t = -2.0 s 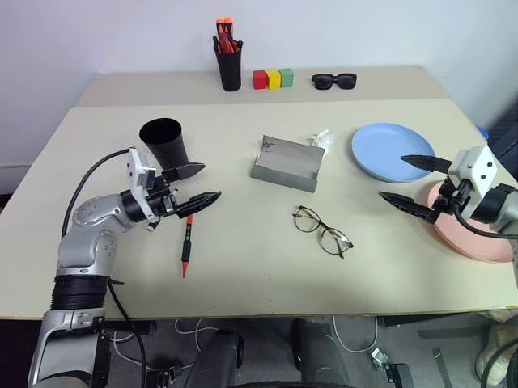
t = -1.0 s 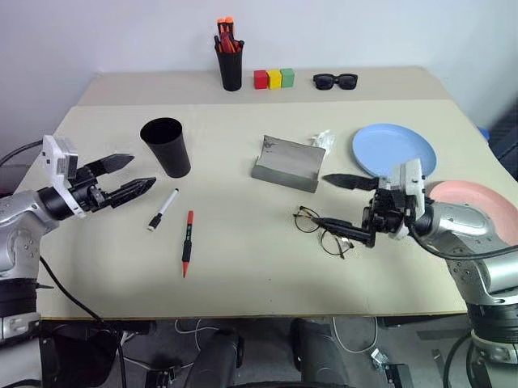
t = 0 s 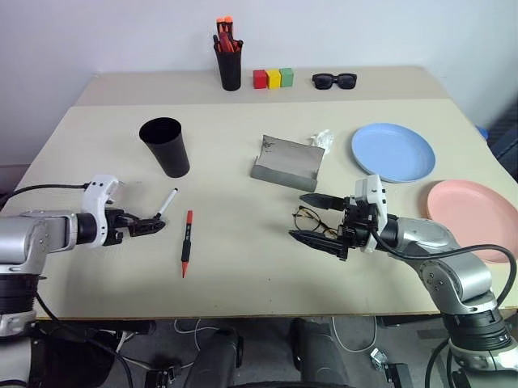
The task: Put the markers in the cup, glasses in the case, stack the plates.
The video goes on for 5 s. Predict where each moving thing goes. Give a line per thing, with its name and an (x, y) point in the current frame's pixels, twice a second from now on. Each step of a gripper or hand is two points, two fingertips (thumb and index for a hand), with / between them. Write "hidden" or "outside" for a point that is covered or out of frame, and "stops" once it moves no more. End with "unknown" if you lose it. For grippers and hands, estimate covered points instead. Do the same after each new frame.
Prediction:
white marker with black cap: (163, 209) (169, 218) (169, 170) (136, 83) (134, 70) (147, 95) (161, 124) (172, 148) stops
left gripper: (154, 220)/(166, 224) (163, 224)/(168, 227) (162, 182)/(165, 185) (137, 98)/(141, 100) (136, 86)/(141, 88) (148, 110)/(157, 115) (161, 135)/(178, 149) (176, 163)/(202, 180) (177, 214)/(207, 221) (172, 233)/(195, 233) (185, 244)/(209, 248)
right gripper: (299, 197)/(289, 232) (300, 197)/(288, 233) (301, 194)/(288, 230) (299, 192)/(287, 227) (299, 191)/(287, 226) (300, 190)/(288, 225) (303, 188)/(291, 223) (305, 188)/(293, 222) (303, 188)/(291, 222) (302, 185)/(288, 218) (303, 185)/(288, 218)

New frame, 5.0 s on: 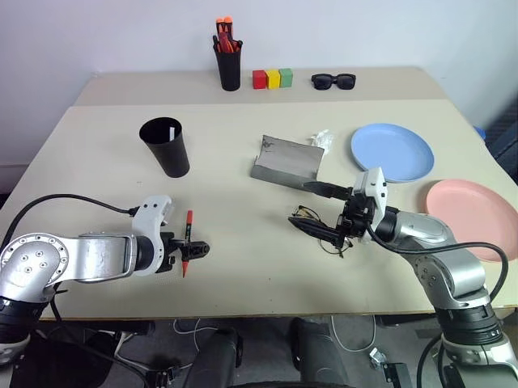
red and black marker: (187, 242) (198, 177) (209, 112) (122, 45) (139, 82) (146, 99) (178, 144) (172, 145) stops
gray glasses case: (287, 163) (287, 163) (287, 163) (287, 163) (287, 163) (287, 163) (287, 163) (287, 163) (287, 164) (270, 170) (246, 205)
left gripper: (185, 244)/(209, 248) (198, 188)/(212, 192) (211, 132)/(215, 136) (128, 65)/(134, 66) (144, 100)/(151, 102) (149, 114)/(155, 116) (150, 101)/(182, 108) (282, 148)/(300, 171) (277, 164)/(287, 186) (269, 182)/(273, 189) (242, 219)/(245, 225)
right gripper: (303, 185)/(288, 218) (304, 190)/(290, 223) (304, 195)/(292, 228) (303, 183)/(291, 217) (315, 173)/(301, 205) (314, 177)/(299, 209) (314, 177)/(300, 210) (328, 175)/(312, 205) stops

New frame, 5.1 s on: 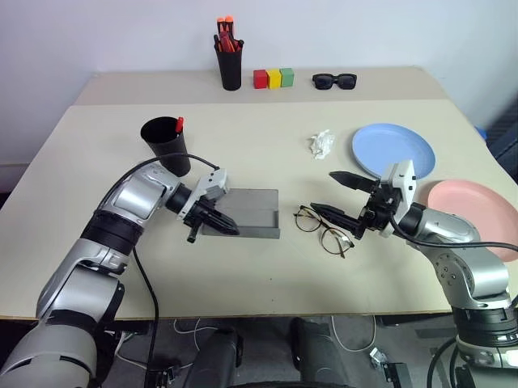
round tortoiseshell eyeglasses: (322, 230) (322, 230) (322, 230) (322, 230) (320, 213) (313, 193) (245, 200) (250, 217) (247, 223) (248, 226) (248, 227)
left gripper: (236, 228)/(239, 234) (248, 197)/(252, 223) (216, 191)/(219, 226) (209, 196)/(213, 234) (205, 202)/(209, 240) (200, 209)/(203, 247) (172, 211)/(182, 243) (174, 211)/(185, 246) (178, 208)/(189, 243) (180, 192)/(194, 224) (209, 173)/(219, 192)
right gripper: (329, 174)/(310, 205) (324, 184)/(305, 214) (327, 197)/(310, 229) (329, 217)/(321, 232) (321, 206)/(316, 216) (312, 191)/(309, 194) (244, 196)/(243, 200) (249, 216)/(248, 220) (247, 221)/(245, 225) (246, 194)/(237, 219) (263, 174)/(249, 207)

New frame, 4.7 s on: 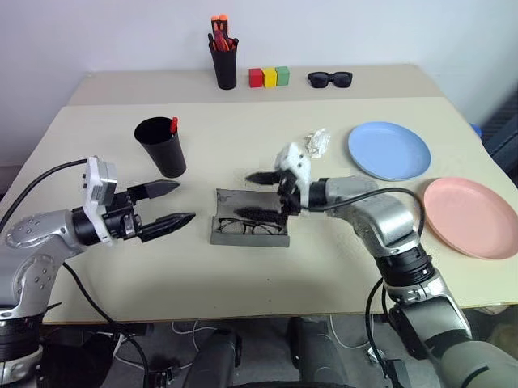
gray glasses case: (249, 218) (249, 218) (249, 218) (250, 225) (252, 234) stops
left gripper: (180, 183)/(196, 214) (228, 166)/(234, 177) (244, 172)/(245, 175) (241, 192)/(242, 195) (244, 214)/(245, 217) (247, 226)/(248, 230) (248, 223)/(249, 227) (248, 208)/(249, 214) (238, 182)/(240, 206) (239, 172)/(242, 202) (239, 169)/(243, 200)
right gripper: (245, 178)/(234, 211) (274, 171)/(259, 204) (286, 167)/(269, 199) (285, 167)/(267, 200) (286, 166)/(267, 198) (288, 163)/(269, 195) (291, 161)/(271, 193) (294, 160)/(274, 191) (345, 160)/(320, 186) (410, 186)/(385, 204) (441, 201)/(430, 211)

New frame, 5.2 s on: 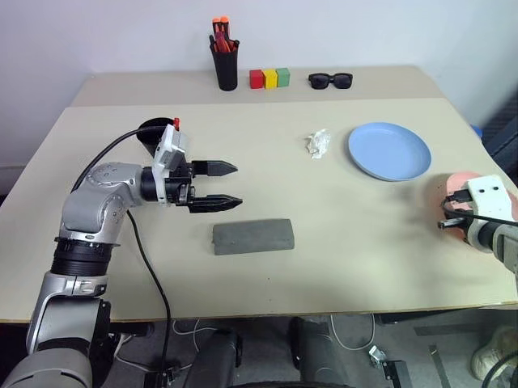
red and black marker: (172, 145) (172, 145) (172, 145) (163, 146) (155, 147) stops
pink plate: (484, 210) (425, 133) (388, 141) (382, 141) (376, 141) stops
crumpled white wrapper: (316, 142) (316, 142) (316, 142) (311, 141) (305, 139) (305, 139) (305, 139) (303, 138) (304, 137) (309, 138) (309, 140)
left gripper: (238, 170)/(243, 200) (231, 160)/(240, 191) (228, 166)/(240, 196) (223, 165)/(236, 195) (219, 165)/(233, 195) (217, 160)/(233, 190) (214, 162)/(230, 192) (215, 158)/(232, 188) (216, 153)/(234, 183) stops
right gripper: (448, 199)/(445, 207) (397, 132)/(394, 138) (356, 143)/(350, 155) (330, 139)/(324, 154) (303, 136)/(297, 153) (302, 136)/(298, 144) (302, 133)/(291, 147) (297, 136)/(292, 147) (303, 137)/(300, 142) (311, 137)/(309, 141) (310, 141)/(308, 145)

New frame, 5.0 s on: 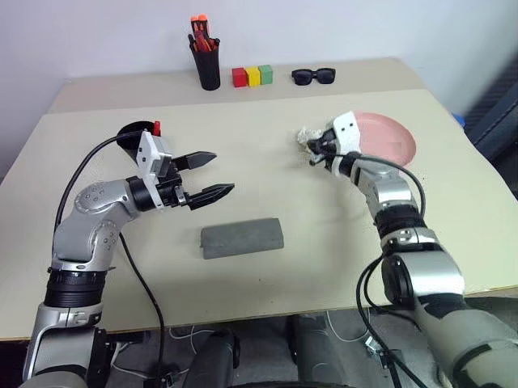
crumpled white wrapper: (309, 140) (309, 140) (308, 140) (303, 139) (300, 139) (300, 139) (300, 139) (296, 140) (301, 168) (316, 172) (319, 171)
right gripper: (310, 141)/(308, 145) (309, 120)/(291, 129) (304, 141)/(301, 158) (303, 141)/(300, 146) (299, 140)/(296, 148) (295, 138)/(290, 151) (294, 138)/(291, 147) (304, 126)/(299, 134) (308, 129)/(302, 133) (320, 134)/(300, 149) (320, 167)/(302, 183)
human hand: outside outside outside outside outside outside outside (309, 129)/(298, 125) (373, 109)/(366, 110) outside outside

